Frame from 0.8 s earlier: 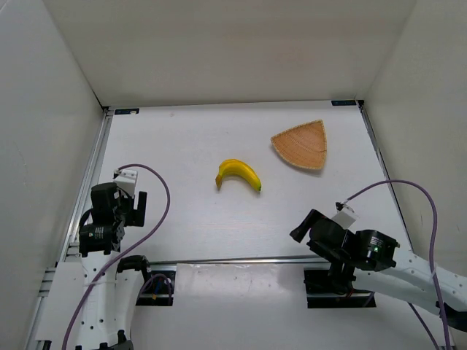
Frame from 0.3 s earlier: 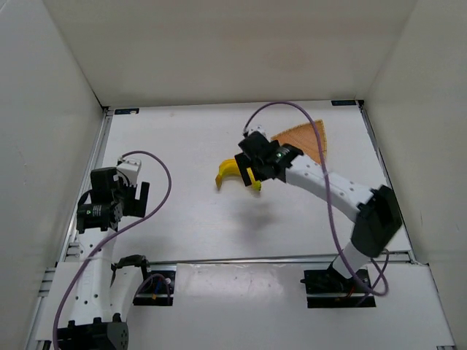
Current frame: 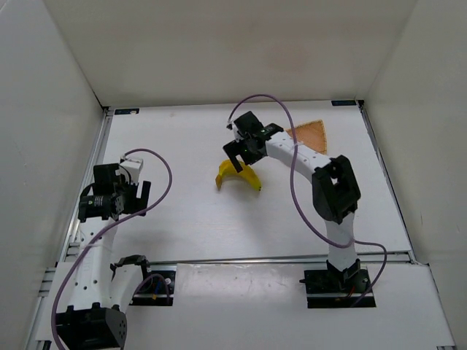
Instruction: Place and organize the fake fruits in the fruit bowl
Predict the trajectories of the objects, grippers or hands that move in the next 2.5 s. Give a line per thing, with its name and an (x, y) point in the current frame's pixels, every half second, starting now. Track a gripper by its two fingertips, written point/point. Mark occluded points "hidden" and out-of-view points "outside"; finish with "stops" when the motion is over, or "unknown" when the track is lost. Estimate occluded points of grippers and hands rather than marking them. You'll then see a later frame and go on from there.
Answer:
yellow banana bunch: (239, 171) (235, 166) (290, 147) (304, 144) stops
right gripper: (239, 171)/(256, 160) (239, 171)/(251, 163) (287, 147)/(302, 150) (324, 142)/(339, 152) (339, 171)/(354, 185) (339, 197)/(354, 212)

